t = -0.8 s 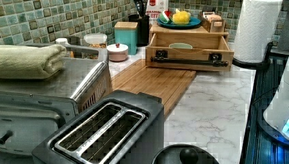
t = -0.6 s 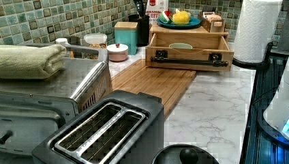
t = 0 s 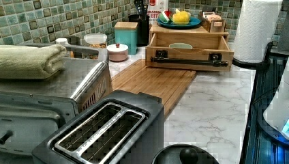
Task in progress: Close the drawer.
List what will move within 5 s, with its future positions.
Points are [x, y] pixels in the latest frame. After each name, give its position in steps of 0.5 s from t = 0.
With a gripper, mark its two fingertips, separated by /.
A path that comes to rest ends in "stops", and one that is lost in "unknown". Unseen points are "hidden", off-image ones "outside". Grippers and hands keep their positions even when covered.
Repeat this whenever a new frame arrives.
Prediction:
wooden drawer with black handle: [189, 52] [189, 52] [189, 52] [189, 52] [189, 52] [189, 52] [189, 52] [189, 52] [189, 51] [189, 49] [188, 44]
black robot gripper: [140, 18]/[142, 17] [142, 32]/[144, 31] [149, 49]/[152, 48] [157, 65]/[159, 65] [162, 71]/[164, 70] [173, 75]/[175, 74] [181, 75]/[183, 74] [184, 71]/[187, 70] [185, 69]/[187, 68] [185, 66]/[187, 65] [185, 59]/[187, 58]

